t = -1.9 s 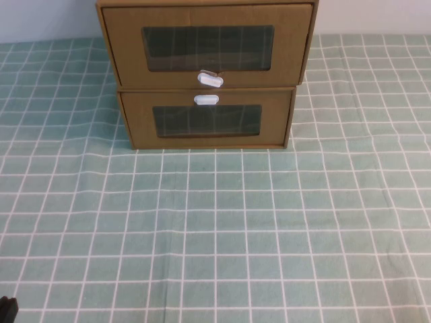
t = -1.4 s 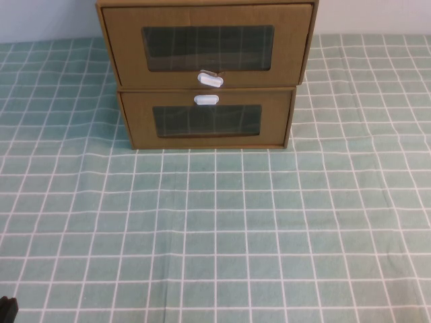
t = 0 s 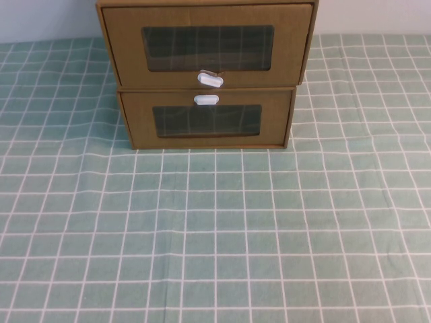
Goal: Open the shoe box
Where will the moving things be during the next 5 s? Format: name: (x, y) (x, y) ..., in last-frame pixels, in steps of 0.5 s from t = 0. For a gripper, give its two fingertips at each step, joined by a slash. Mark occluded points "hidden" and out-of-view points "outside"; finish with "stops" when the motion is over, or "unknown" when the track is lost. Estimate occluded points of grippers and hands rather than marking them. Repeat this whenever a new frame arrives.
brown cardboard shoe box drawer with window and white handle: (209, 46) (209, 46) (209, 46) (209, 46) (209, 46) (210, 49) (213, 53) (216, 56) stops
right gripper: outside outside outside outside (273, 149)/(294, 194) (261, 138)/(278, 179) (241, 120)/(250, 153) (221, 102)/(222, 128) (215, 87)/(215, 104) (213, 79)/(212, 90) (210, 84)/(208, 93)

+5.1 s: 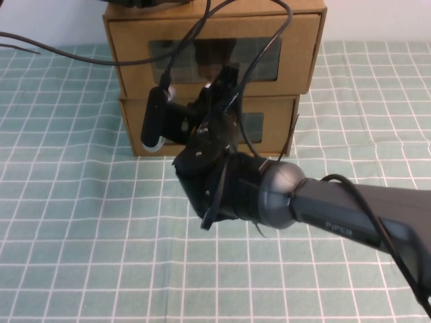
brown cardboard shoe box drawer with window and white handle: (214, 57) (211, 67) (211, 92) (207, 97) (206, 100) (208, 101) stops
right gripper: (209, 86)/(207, 95) (203, 101)/(203, 110) (209, 166)/(207, 173) (205, 175)/(203, 183) (204, 180)/(201, 193) (191, 183)/(188, 240) (179, 185)/(175, 287) (154, 141)/(128, 206) outside outside outside

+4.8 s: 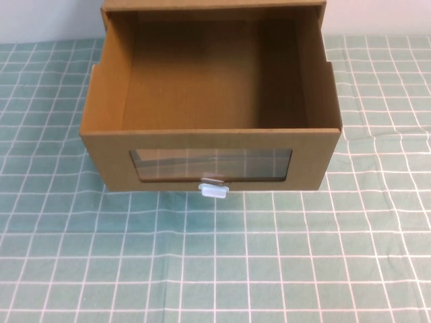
left gripper: outside (26, 231)/(36, 238) outside outside (3, 297)/(12, 298) stops

